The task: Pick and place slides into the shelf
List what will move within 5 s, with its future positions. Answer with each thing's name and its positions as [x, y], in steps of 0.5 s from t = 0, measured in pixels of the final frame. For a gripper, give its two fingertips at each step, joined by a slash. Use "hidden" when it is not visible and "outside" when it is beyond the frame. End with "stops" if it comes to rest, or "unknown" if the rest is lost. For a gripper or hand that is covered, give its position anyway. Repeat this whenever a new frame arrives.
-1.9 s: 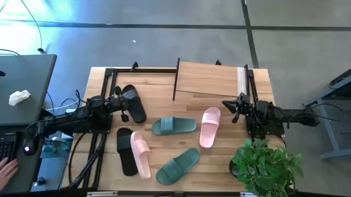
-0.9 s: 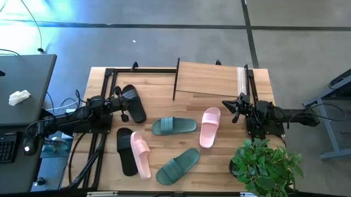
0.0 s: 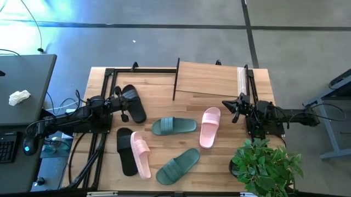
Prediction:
green slide sandal: [174, 126] [174, 126] [174, 126] [174, 126] [174, 126] [174, 126] [175, 126] [177, 125] [181, 124] [188, 122] [189, 111]
pink slide sandal: [210, 127] [210, 127] [210, 127] [210, 127] [210, 127] [210, 127] [210, 127] [210, 127] [212, 127] [216, 127] [218, 127]
robot's left gripper: [139, 101]/[139, 101] [137, 99]/[137, 99] [106, 90]/[106, 90] [133, 94]/[133, 94] [149, 119]/[149, 119] [158, 126]/[159, 126] [161, 129]/[163, 132] [164, 127]/[166, 131] [170, 126]/[172, 129] [178, 125]/[178, 125] [177, 117]/[177, 117]
robot's right gripper: [222, 102]/[222, 102] [222, 102]/[222, 102] [222, 101]/[222, 101] [223, 103]/[223, 103] [223, 104]/[223, 104] [223, 106]/[223, 106] [223, 107]/[223, 107] [223, 107]/[223, 107] [222, 108]/[222, 108] [223, 107]/[223, 107] [230, 106]/[230, 106]

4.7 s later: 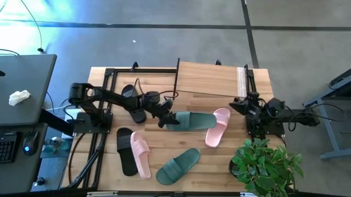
green slide sandal: [191, 121] [188, 105] [185, 89] [183, 96] [180, 100] [179, 100] [179, 100] [179, 101] [180, 100] stops
robot's left gripper: [180, 123]/[180, 123] [173, 115]/[173, 115] [169, 94]/[169, 94] [168, 99]/[168, 99] stops
robot's right gripper: [229, 104]/[229, 104] [230, 105]/[229, 105] [231, 101]/[231, 99] [218, 94]/[219, 91] [208, 102]/[208, 99] [202, 106]/[203, 103] [204, 105]/[204, 103] [203, 110]/[202, 107] [202, 109]/[202, 105] [200, 107]/[201, 103] [198, 106]/[199, 103]

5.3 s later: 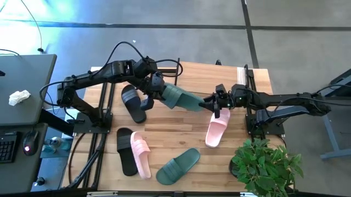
green slide sandal: [181, 97] [181, 97] [186, 93] [207, 72] [218, 68] [222, 73] [223, 76] [222, 76] [221, 77] stops
robot's left gripper: [165, 100]/[165, 100] [165, 99]/[165, 100] [164, 91]/[162, 99] [161, 80]/[160, 89] [164, 76]/[163, 86] [169, 79]/[166, 89] [172, 83]/[168, 92] stops
robot's right gripper: [199, 104]/[200, 101] [199, 103]/[199, 102] [206, 100]/[206, 99] [222, 87]/[222, 87] [229, 83]/[229, 84] [231, 90]/[231, 90] [229, 92]/[229, 93] [226, 93]/[226, 93] [226, 94]/[226, 94] [225, 94]/[227, 96] [224, 96]/[226, 98]

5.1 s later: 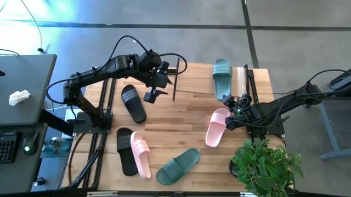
robot's right gripper: [223, 96]/[226, 98] [223, 95]/[226, 99] [223, 96]/[226, 100] [222, 98]/[226, 101] [223, 100]/[227, 103] [221, 103]/[224, 105] [217, 115]/[220, 113] [218, 113]/[219, 112] [222, 109]/[224, 108] [223, 105]/[225, 104] [224, 102]/[225, 101]

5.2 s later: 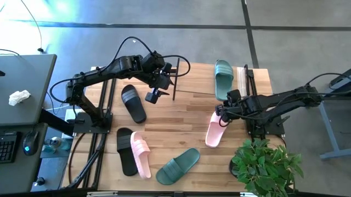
robot's left gripper: [173, 86]/[169, 94] [173, 86]/[169, 94] [174, 89]/[169, 98] [175, 102]/[169, 110] [165, 123]/[158, 130] [164, 147]/[157, 153] [158, 154]/[154, 161] [156, 169]/[155, 175] [161, 172]/[156, 179] [160, 175]/[152, 182] [163, 165]/[157, 170]
robot's right gripper: [224, 101]/[226, 101] [225, 104]/[227, 104] [225, 103]/[226, 103] [225, 101]/[226, 101] [227, 99]/[228, 99] [232, 97]/[234, 96] [233, 101]/[234, 100] [235, 101]/[236, 100] [235, 99]/[236, 98] stops

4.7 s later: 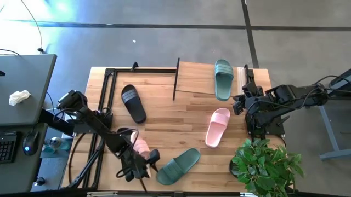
green slide sandal: [178, 167] [178, 167] [178, 167] [178, 167] [178, 167] [178, 166] [179, 166] [180, 165] [182, 163] [181, 162] [179, 154]
robot's left gripper: [158, 171]/[151, 177] [164, 170]/[157, 173] [168, 167]/[162, 170] [167, 166]/[160, 169] [158, 161]/[151, 165] [163, 165]/[156, 168] [170, 165]/[164, 169] [174, 163]/[168, 167] [174, 158]/[171, 161] [172, 158]/[172, 158] [169, 150]/[169, 150]

